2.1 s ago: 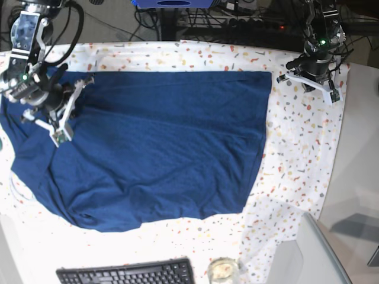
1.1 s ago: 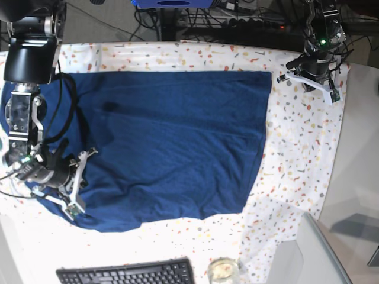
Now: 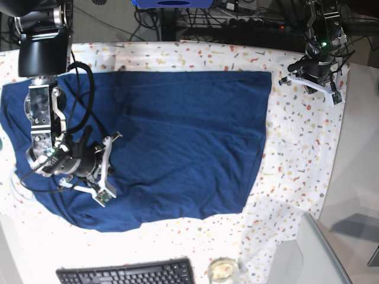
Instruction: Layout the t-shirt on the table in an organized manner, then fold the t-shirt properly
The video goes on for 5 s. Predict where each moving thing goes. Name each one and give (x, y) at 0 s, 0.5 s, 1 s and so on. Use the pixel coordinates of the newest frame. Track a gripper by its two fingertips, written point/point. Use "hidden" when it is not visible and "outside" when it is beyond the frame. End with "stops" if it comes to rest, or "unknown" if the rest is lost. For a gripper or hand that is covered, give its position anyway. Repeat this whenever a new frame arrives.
robot's left gripper: (313, 90)/(313, 90) (313, 89)/(313, 89) (314, 89)/(313, 89) (330, 84)/(330, 84) (330, 84)/(330, 84) (329, 85)/(329, 85) (330, 84)/(330, 84) (330, 85)/(330, 85) (330, 84)/(330, 84) (331, 84)/(331, 84) (331, 81)/(331, 81)
robot's right gripper: (113, 174)/(112, 174) (47, 204)/(25, 203) (46, 192)/(26, 188) (47, 182)/(36, 180) (43, 178)/(43, 178) (62, 182)/(42, 180) (58, 176)/(44, 172) (49, 181)/(49, 181) (44, 199)/(41, 198) (48, 177)/(31, 171) (46, 165)/(36, 161)

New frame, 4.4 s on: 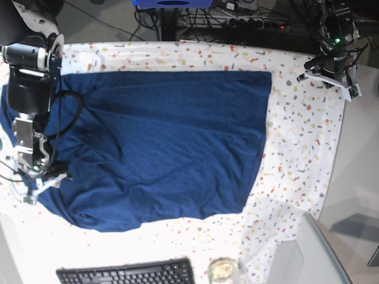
robot's left gripper: (332, 84)/(332, 84) (331, 83)/(331, 83) (331, 82)/(331, 82) (331, 82)/(331, 82) (331, 82)/(331, 82) (331, 80)/(331, 80) (332, 81)/(332, 81) (332, 82)/(331, 82) (332, 81)/(332, 81) (332, 83)/(332, 83) (299, 83)/(299, 83)
robot's right gripper: (50, 182)/(32, 175) (49, 167)/(33, 160) (41, 163)/(41, 163) (45, 169)/(35, 164) (35, 171)/(34, 171) (77, 210)/(76, 210) (116, 222)/(116, 222) (166, 220)/(165, 220) (183, 208)/(183, 208) (196, 191)/(177, 213) (70, 165)/(41, 171)

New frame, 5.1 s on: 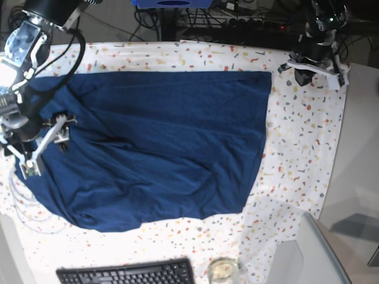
blue t-shirt: (137, 144) (137, 144) (137, 144) (137, 144) (137, 143) (137, 142) (138, 139) (138, 133) (144, 126) (145, 125) (148, 130)
robot's left gripper: (306, 81)/(305, 82) (292, 72)/(273, 83) (275, 82)/(257, 92) (265, 87)/(265, 87) (273, 87)/(272, 87) (273, 83)/(272, 83) (278, 82)/(278, 83) (277, 66)/(277, 66) (302, 55)/(301, 55) (300, 57)/(300, 57) (300, 72)/(300, 72)
robot's right gripper: (63, 154)/(35, 158) (47, 140)/(21, 142) (38, 138)/(12, 137) (20, 109)/(2, 96) (16, 102)/(4, 87) (17, 102)/(8, 88) (12, 88)/(11, 87) (0, 90)/outside (12, 76)/(11, 76) (11, 84)/(10, 83) (21, 101)/(21, 101)

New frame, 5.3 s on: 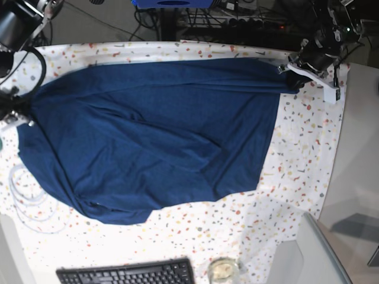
robot's left gripper: (295, 87)/(295, 87) (296, 102)/(295, 102) (287, 109)/(286, 109) (284, 110)/(283, 110) (285, 110)/(283, 110) (313, 113)/(300, 118) (308, 100)/(308, 100) (309, 98)/(309, 98) (309, 95)/(309, 95) (296, 72)/(296, 72) (288, 74)/(268, 79)
robot's right gripper: (25, 117)/(25, 116) (24, 130)/(24, 130) (24, 132)/(23, 131) (23, 133)/(22, 132) (27, 137)/(18, 128) (20, 150)/(1, 134) (18, 124)/(17, 123) (18, 131)/(17, 131) (12, 125)/(12, 125) (12, 124)/(7, 121) (26, 112)/(5, 105)

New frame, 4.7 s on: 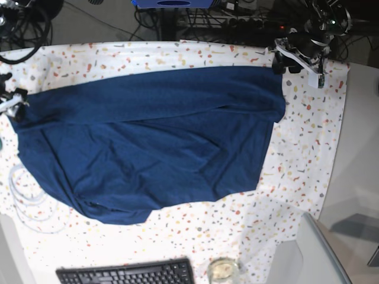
blue t-shirt: (148, 138) (148, 138) (148, 138) (148, 138) (149, 137) (150, 131) (151, 122) (152, 116) stops
robot's left gripper: (295, 71)/(277, 73) (300, 68)/(282, 75) (286, 76)/(267, 82) (272, 88)/(258, 93) (266, 83)/(265, 84) (281, 83)/(280, 83) (292, 70)/(291, 70) (291, 71)/(290, 71) (312, 69)/(291, 73) (357, 61)/(350, 65) (351, 62)/(351, 62)
robot's right gripper: (18, 121)/outside (26, 109)/(5, 103) (26, 108)/(5, 102) (32, 97)/(13, 85) (22, 119)/(11, 105) (13, 98)/(13, 98) (22, 78)/(22, 78) (25, 75)/(22, 73) (10, 101)/outside (37, 183)/(17, 172) (39, 171)/(21, 159)

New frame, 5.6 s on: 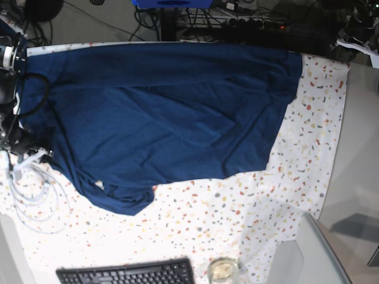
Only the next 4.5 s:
robot's left gripper: (350, 58)/(350, 58) (350, 58)/(350, 58) (337, 61)/(336, 61) (262, 115)/(262, 115) (267, 105)/(267, 105) (267, 98)/(267, 98) stops
robot's right gripper: (46, 161)/(37, 157) (41, 157)/(41, 157) (26, 161)/(26, 161) (38, 155)/(31, 153) (64, 152)/(43, 154) (51, 151)/(50, 152) (37, 158)/(36, 158) (26, 165)/(25, 165) (40, 156)/(21, 158) (32, 156)/(31, 156)

